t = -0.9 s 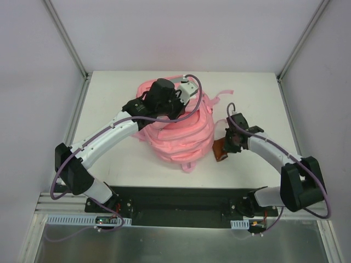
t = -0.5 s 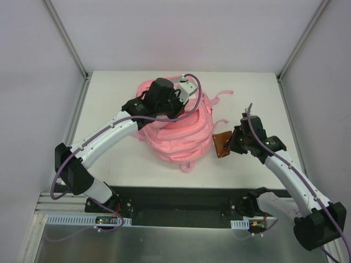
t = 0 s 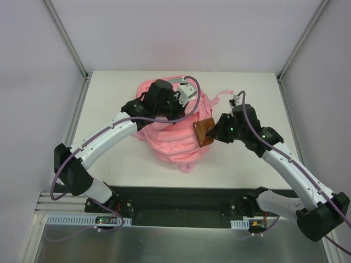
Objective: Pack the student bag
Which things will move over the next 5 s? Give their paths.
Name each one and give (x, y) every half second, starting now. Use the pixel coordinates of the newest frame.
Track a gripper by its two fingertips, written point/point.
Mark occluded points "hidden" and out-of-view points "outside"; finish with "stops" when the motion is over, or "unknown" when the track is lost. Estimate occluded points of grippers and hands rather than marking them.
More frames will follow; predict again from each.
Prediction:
pink backpack: (175, 121) (173, 121) (173, 121) (168, 118) (166, 119) stops
brown leather wallet: (205, 132) (193, 129) (186, 125) (181, 120) (180, 120) (179, 120) hidden hidden hidden hidden hidden
robot's left gripper: (184, 113)/(184, 113) (185, 118)/(186, 119) (185, 117)/(186, 118) (182, 112)/(182, 113) (183, 115)/(183, 116) (183, 115)/(183, 116) (180, 114)/(185, 119) (156, 105)/(171, 112) (140, 125)/(155, 124) (149, 128)/(154, 127) (151, 127)/(152, 127)
robot's right gripper: (208, 135)/(209, 135) (194, 131)/(195, 131) (187, 122)/(189, 124) (179, 109)/(185, 118) (193, 118)/(195, 120) (182, 125)/(183, 126) (179, 120)/(185, 124) (197, 133)/(204, 136) (178, 133)/(187, 134) (166, 139)/(176, 138) (160, 146)/(171, 143)

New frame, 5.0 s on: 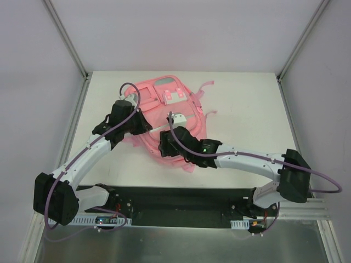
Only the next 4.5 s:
robot's left gripper: (151, 127)/(152, 127) (151, 127)/(152, 127) (151, 127)/(152, 127) (151, 126)/(152, 126) (151, 127)/(152, 127) (149, 130)/(149, 130) (148, 134)/(148, 135) (145, 129)/(155, 134) (124, 113)/(143, 117) (111, 111)/(132, 110)
robot's right gripper: (160, 147)/(171, 144) (157, 143)/(165, 141) (163, 146)/(164, 145) (177, 140)/(177, 140) (195, 130)/(195, 130) (198, 124)/(198, 124) (192, 116)/(192, 116) (198, 110)/(205, 105) (227, 104)/(245, 104) (231, 115)/(248, 119)

